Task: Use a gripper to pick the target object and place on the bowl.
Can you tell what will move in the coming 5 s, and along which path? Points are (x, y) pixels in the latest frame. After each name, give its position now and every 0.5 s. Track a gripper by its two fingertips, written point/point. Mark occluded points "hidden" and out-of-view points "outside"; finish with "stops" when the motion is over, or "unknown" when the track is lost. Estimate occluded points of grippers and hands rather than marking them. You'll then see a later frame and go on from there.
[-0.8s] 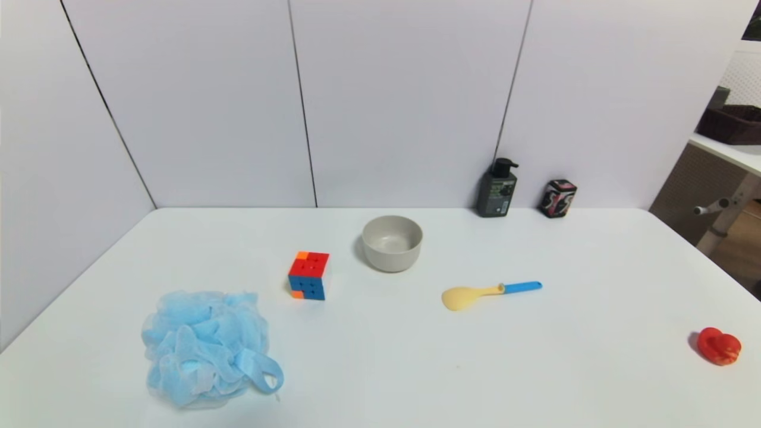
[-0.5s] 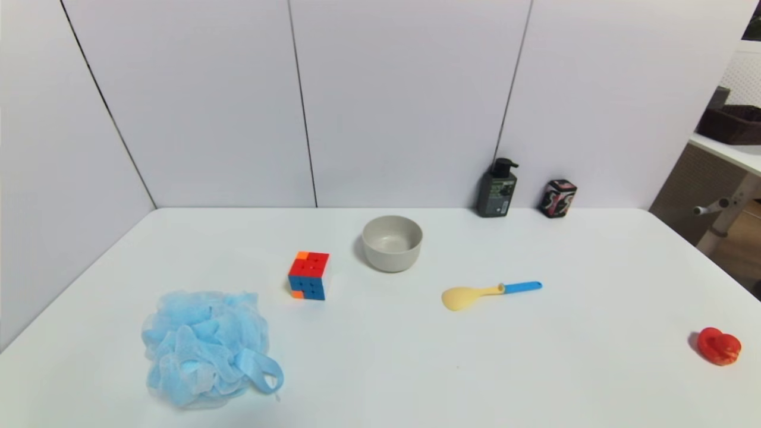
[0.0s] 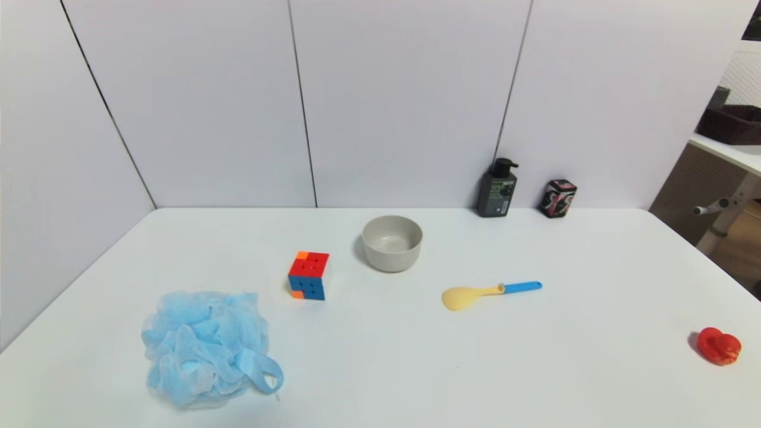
light blue mesh bath sponge: (208, 348) (208, 348) (208, 348) (208, 348) (208, 348) (208, 348) (210, 354) (209, 363) (206, 369) (218, 350) (249, 269)
black robot gripper: outside outside (20, 397)/(0, 404) (77, 366)/(41, 367) (154, 323)/(98, 317) (231, 280)/(154, 267) (241, 313)/(166, 297) (241, 344)/(172, 328) (236, 357)/(197, 346) (242, 339)/(230, 334) (270, 259)/(259, 256)

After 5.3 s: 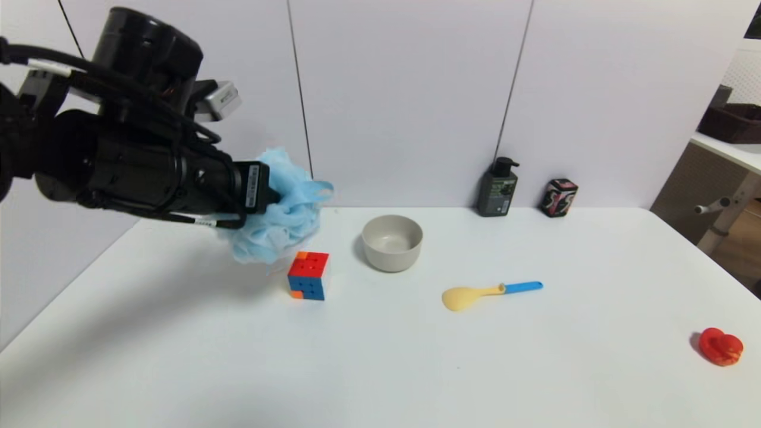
light blue mesh bath sponge: (269, 207) (344, 190) (385, 201) (397, 210) (400, 213) (395, 217) stops
black robot gripper: (289, 199)/(278, 196) (357, 183)/(349, 181) (393, 195)/(386, 193) (406, 204)/(388, 201) (410, 207)/(374, 203) (411, 201)/(361, 196) (376, 179)/(308, 174) (257, 223)/(182, 221) (75, 345)/(21, 351) outside outside

